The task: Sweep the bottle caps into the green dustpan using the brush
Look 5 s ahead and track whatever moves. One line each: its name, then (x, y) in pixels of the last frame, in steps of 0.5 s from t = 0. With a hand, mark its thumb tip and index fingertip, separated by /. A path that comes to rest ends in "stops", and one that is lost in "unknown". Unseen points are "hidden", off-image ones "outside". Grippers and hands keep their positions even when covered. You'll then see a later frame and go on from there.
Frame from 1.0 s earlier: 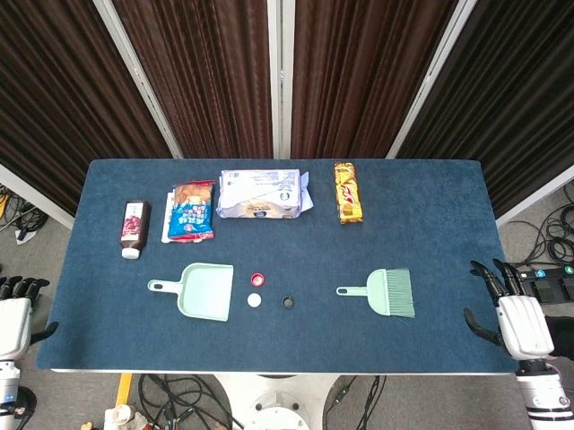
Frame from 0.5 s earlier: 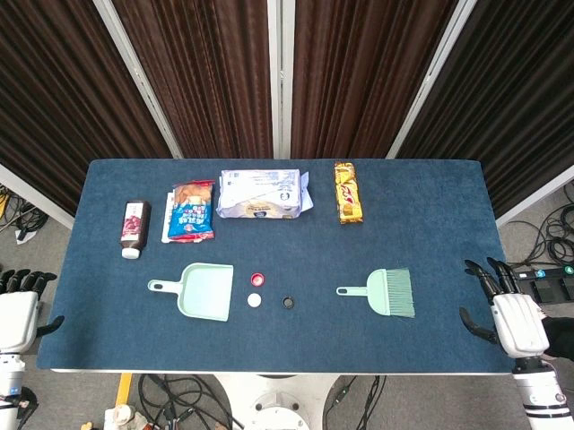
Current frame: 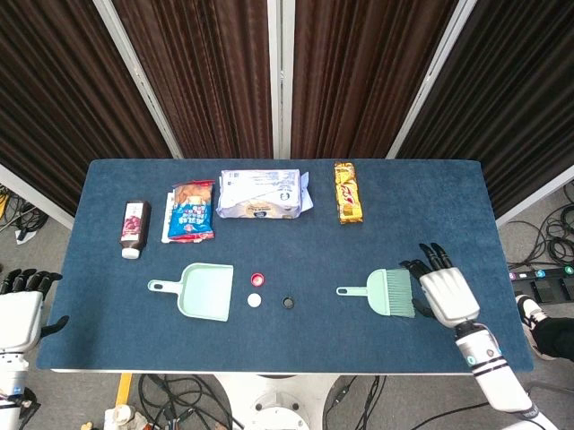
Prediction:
green hand brush: (385, 292) (385, 292) (385, 292) (385, 292) (385, 292) (389, 282) (402, 251) (407, 248) (409, 250) (408, 252) (386, 272)
left robot hand: (67, 317)/(61, 276) (66, 321)/(60, 280) (68, 321)/(62, 280) (68, 321)/(62, 280) (68, 321)/(62, 280) (89, 307)/(88, 265) (131, 298)/(139, 258) (160, 302)/(168, 270) (165, 298)/(173, 270) (166, 297)/(174, 271) (174, 297)/(182, 272)
right robot hand: (413, 301)/(400, 263) (352, 294)/(343, 272) (353, 295)/(343, 276) (354, 295)/(345, 275) (353, 295)/(344, 278) (361, 286)/(352, 266) (378, 257)/(372, 234) (383, 252)/(378, 229) (385, 254)/(380, 230) (384, 255)/(379, 232) (367, 273)/(361, 250)

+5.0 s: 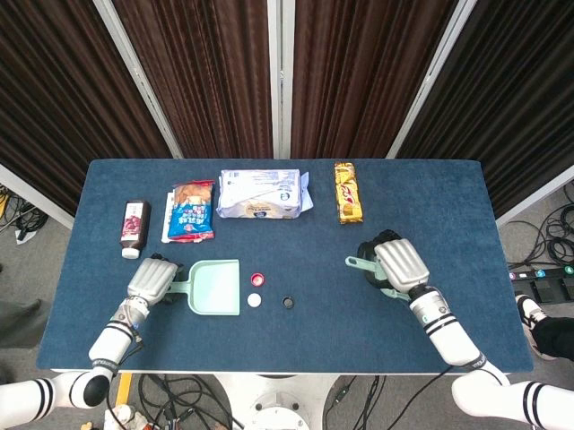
green dustpan: (209, 288) (217, 289) (231, 291) (237, 294) (248, 296) (262, 296) (268, 293) (261, 290) (255, 293) stops
green hand brush: (386, 272) (332, 297) (304, 292) (281, 294) (262, 290) (265, 287) (276, 287) (282, 289) (277, 283) (325, 277) (362, 283)
white bottle cap: (254, 300) (254, 300) (257, 301) (265, 304) hidden hidden hidden (257, 300) (245, 301) (239, 302) (239, 302)
black bottle cap: (288, 303) (288, 303) (288, 303) hidden hidden hidden hidden hidden (256, 298) (252, 300) (251, 300)
left robot hand: (174, 297)/(182, 272) (184, 297)/(192, 271) (196, 298)/(204, 273) (205, 300)/(213, 275) (215, 301)/(222, 277) (230, 300)/(236, 275) (234, 298)/(240, 272) (227, 296)/(232, 270) (222, 296)/(228, 270) (216, 293)/(229, 261) (172, 273)/(178, 241)
right robot hand: (367, 273)/(361, 250) (314, 299)/(306, 277) (287, 295)/(281, 273) (262, 297)/(257, 279) (246, 292)/(240, 276) (248, 289)/(244, 272) (259, 289)/(254, 272) (267, 290)/(261, 274) (263, 284)/(257, 269) (314, 285)/(304, 265) (350, 293)/(330, 261)

